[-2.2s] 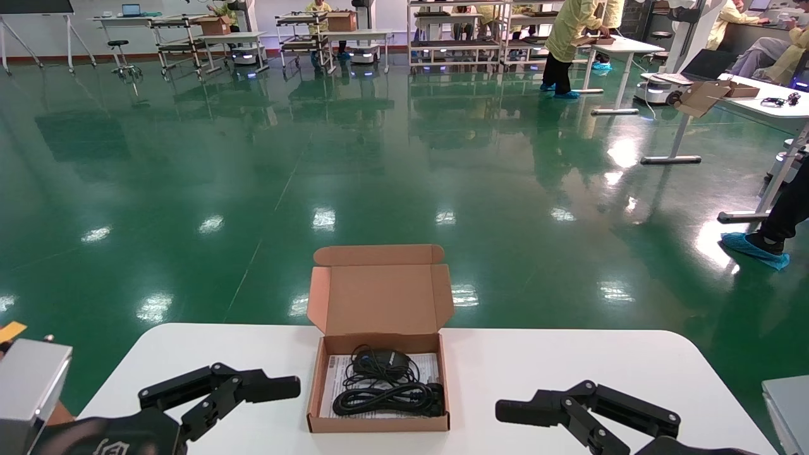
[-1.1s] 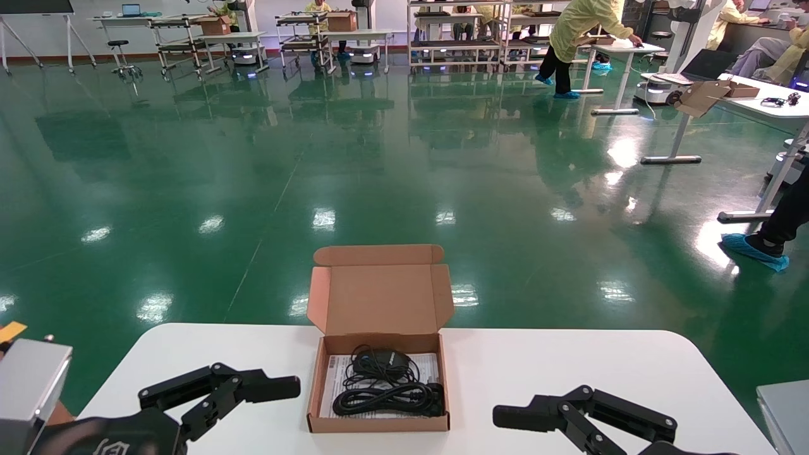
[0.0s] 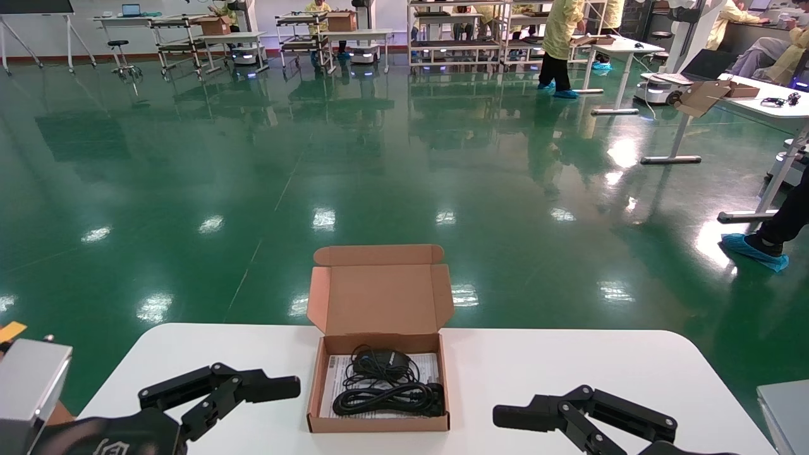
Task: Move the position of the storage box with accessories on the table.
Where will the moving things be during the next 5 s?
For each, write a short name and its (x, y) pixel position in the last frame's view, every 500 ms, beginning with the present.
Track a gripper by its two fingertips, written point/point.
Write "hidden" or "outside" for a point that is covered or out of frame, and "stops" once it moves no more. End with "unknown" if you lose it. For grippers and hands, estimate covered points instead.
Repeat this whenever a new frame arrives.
robot's right gripper: outside/(509, 454) outside/(509, 453) outside/(516, 426) outside/(504, 396) (474, 393)/(495, 353) (486, 362)/(516, 344) (456, 365)/(491, 356) (437, 385)/(474, 375) (433, 397)/(471, 387) (433, 408)/(471, 397) (439, 408)/(471, 400)

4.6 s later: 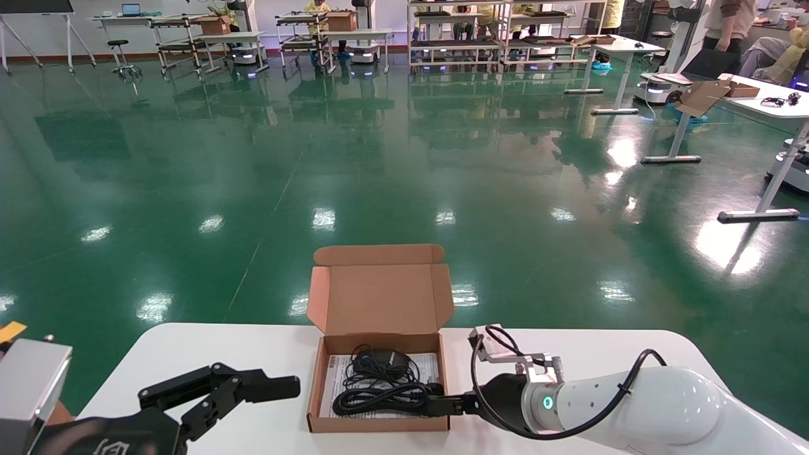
open cardboard box with accessories: (379, 346) (379, 346) (379, 353) (386, 354) (407, 312) (470, 251) (592, 194) (648, 229) (659, 285) (650, 331) (663, 346)
robot's right gripper: (433, 408)/(471, 398) (441, 408)/(471, 400) (457, 403)/(470, 400) (479, 397)/(482, 396) (499, 363)/(501, 362) (560, 289)/(562, 289) (680, 241)/(683, 241) (759, 274)/(762, 274) (771, 338)/(775, 338) (762, 380)/(765, 380) (774, 410)/(778, 410)

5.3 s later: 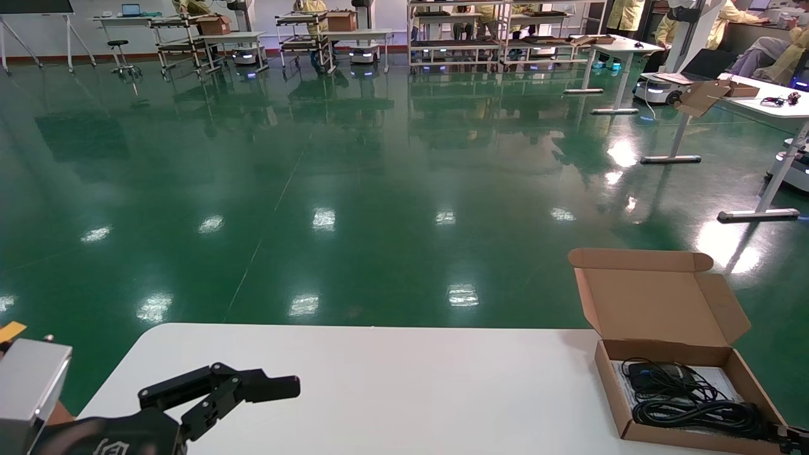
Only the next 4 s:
open cardboard box with accessories: (673, 355) (652, 348) (660, 352) stops
robot's right gripper: (777, 425)/(780, 425) (759, 418)/(763, 418) (762, 423)/(766, 423) (758, 414)/(773, 414) (737, 372)/(775, 373) (673, 325)/(715, 328) (632, 301)/(664, 308) (603, 311)/(631, 309) (563, 338)/(585, 318)

